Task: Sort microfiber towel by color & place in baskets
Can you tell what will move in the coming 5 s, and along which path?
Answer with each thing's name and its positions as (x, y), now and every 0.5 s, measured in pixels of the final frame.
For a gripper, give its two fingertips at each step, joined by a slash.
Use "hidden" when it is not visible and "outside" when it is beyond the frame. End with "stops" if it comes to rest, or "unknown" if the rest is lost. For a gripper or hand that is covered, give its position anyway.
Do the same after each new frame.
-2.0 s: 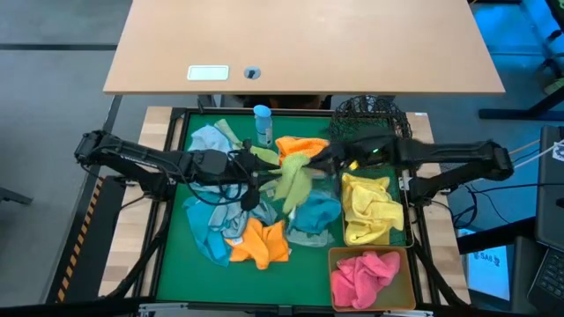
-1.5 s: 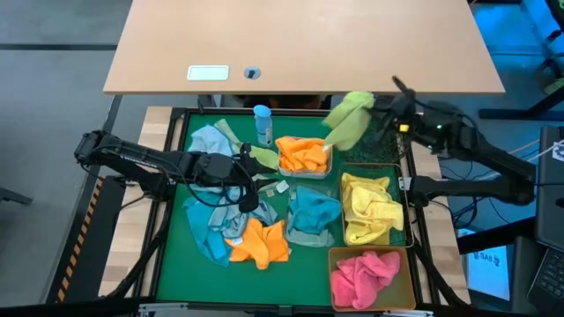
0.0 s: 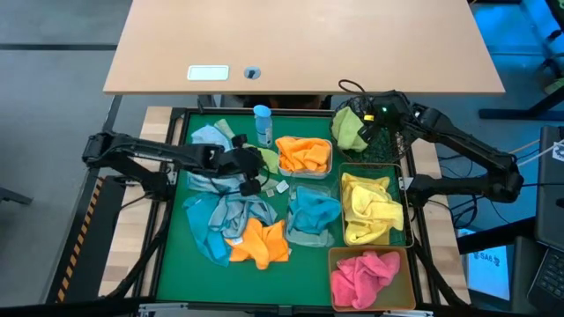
pale green towel: (247, 161) (247, 161) (247, 161) (247, 162) (254, 165) (267, 171) (275, 173) (276, 173) (280, 172) (304, 158) (369, 125)
robot's left gripper: (263, 159)/(265, 165) (258, 157)/(258, 163) (256, 157)/(255, 163) (252, 163)/(252, 164) (260, 164)/(260, 164) (286, 147)/(286, 147) (300, 135)/(300, 135) (300, 139)/(300, 139) (300, 141)/(300, 141) (289, 136)/(290, 143) (286, 139)/(286, 147)
robot's right gripper: (366, 118)/(376, 109) (369, 122)/(378, 113) (367, 124)/(376, 115) (363, 129)/(371, 120) (347, 144)/(351, 135) (329, 155)/(329, 144) (302, 159)/(303, 145) (286, 159)/(287, 144) (288, 147)/(288, 146) (319, 128)/(319, 127) (398, 81)/(398, 81)

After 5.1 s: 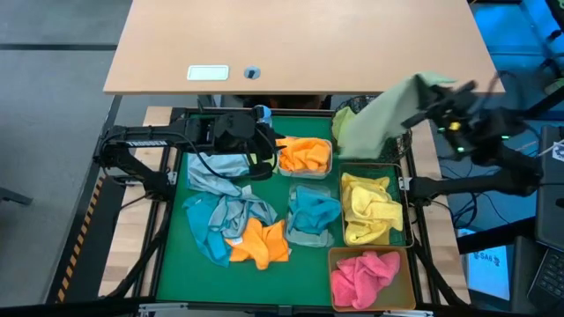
pale green towel: (383, 118) (406, 119) (352, 130) (362, 124) (360, 127) (357, 128) (358, 129) (358, 129) (360, 130) stops
robot's left gripper: (286, 139)/(286, 147) (286, 139)/(286, 147) (287, 145)/(287, 153) (284, 147)/(285, 154) (277, 160)/(277, 166) (261, 176)/(260, 182) (255, 170)/(256, 176) (246, 171)/(247, 177) stops
robot's right gripper: (414, 76)/(414, 76) (412, 78)/(412, 78) (377, 82)/(377, 82) (401, 74)/(401, 73) (375, 112)/(375, 112) (370, 130)/(371, 129) (365, 136)/(372, 130) (360, 126)/(367, 120) (367, 139)/(376, 136) (388, 140)/(400, 138) (362, 137)/(372, 134)

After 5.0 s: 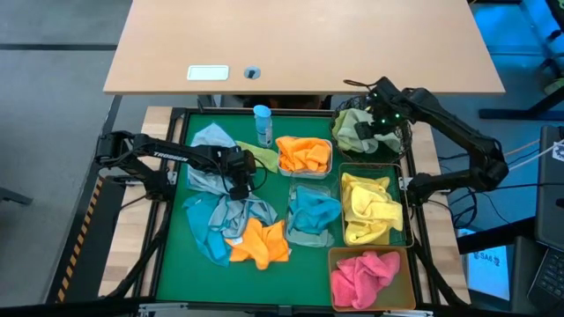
light blue towel: (215, 162) (215, 162) (215, 162) (215, 162) (216, 162) (224, 165) (243, 171) (262, 177) (278, 175) (288, 173) (290, 172)
robot's left gripper: (247, 174)/(248, 179) (248, 176)/(248, 176) (251, 175)/(251, 175) (250, 171)/(251, 177) (249, 172)/(250, 174) (265, 167)/(265, 167) (288, 155)/(288, 155) (294, 154)/(294, 154) (302, 147)/(302, 147) (305, 142)/(305, 142) (307, 142)/(307, 144)
robot's right gripper: (362, 137)/(372, 134) (339, 150)/(347, 144) (329, 169)/(334, 160) (327, 182)/(330, 172) (321, 187)/(324, 177) (319, 182)/(322, 171) (314, 171)/(318, 160) (298, 163)/(299, 148) (295, 163)/(295, 148) (293, 165)/(291, 150) (285, 157)/(285, 155)

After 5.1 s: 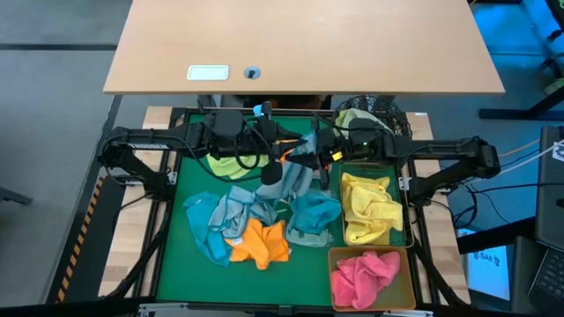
light blue towel: (290, 172) (316, 182) (337, 189) (313, 208) (308, 215) stops
robot's left gripper: (306, 139)/(306, 142) (291, 143)/(292, 148) (286, 148)/(287, 152) (286, 148)/(287, 152) (286, 148)/(287, 152) (286, 148)/(287, 152) (273, 175)/(273, 179) (264, 200)/(264, 203) (259, 200)/(259, 203) stops
robot's right gripper: (287, 158)/(287, 157) (311, 169)/(310, 169) (329, 167)/(329, 166) (302, 193)/(302, 192) (302, 215)/(302, 215) (307, 203)/(307, 202) (307, 208)/(306, 200) (306, 208)/(306, 193) (303, 201)/(302, 184) stops

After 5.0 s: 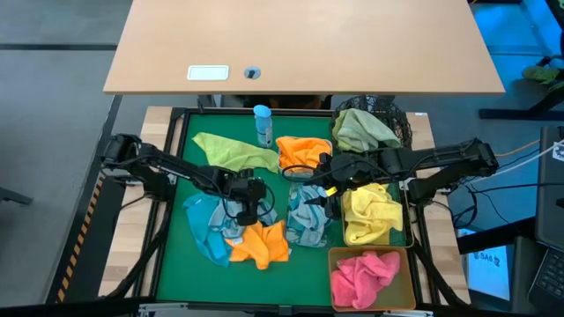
light blue towel: (241, 211) (241, 212) (247, 210) (260, 206) (273, 202) (286, 198) (294, 196) (309, 190) (335, 177) (321, 197) (308, 217)
robot's left gripper: (260, 197)/(260, 205) (261, 200)/(261, 204) (274, 200)/(274, 200) (284, 189)/(284, 189) (292, 185)/(292, 185) (304, 185)/(304, 185) (304, 182)/(304, 184) (297, 179)/(297, 185) (282, 188)/(282, 193) stops
robot's right gripper: (306, 202)/(305, 185) (306, 202)/(305, 185) (306, 202)/(305, 185) (306, 202)/(305, 185) (295, 192)/(295, 174) (289, 194)/(289, 176) (286, 191)/(286, 190) (316, 180)/(316, 180) (345, 164)/(345, 164) (323, 183)/(323, 182) (299, 217)/(299, 217)

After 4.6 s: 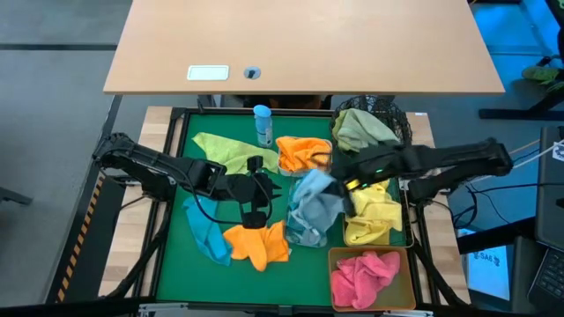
light blue towel: (317, 202) (306, 221) (306, 222) (308, 212) (307, 217) stops
robot's left gripper: (281, 190)/(281, 196) (281, 190)/(281, 196) (281, 190)/(281, 196) (281, 190)/(281, 196) (280, 190)/(280, 196) (279, 190)/(279, 196) (273, 194)/(273, 199) (269, 203)/(269, 209) (259, 219)/(259, 224) (254, 216)/(255, 224) (256, 212)/(258, 222)
robot's right gripper: (315, 190)/(315, 190) (302, 220)/(302, 220) (305, 218)/(305, 218) (311, 194)/(311, 194) (314, 207)/(313, 207) (312, 211)/(312, 211) (314, 216)/(313, 204) (321, 210)/(319, 196) (322, 205)/(321, 191) stops

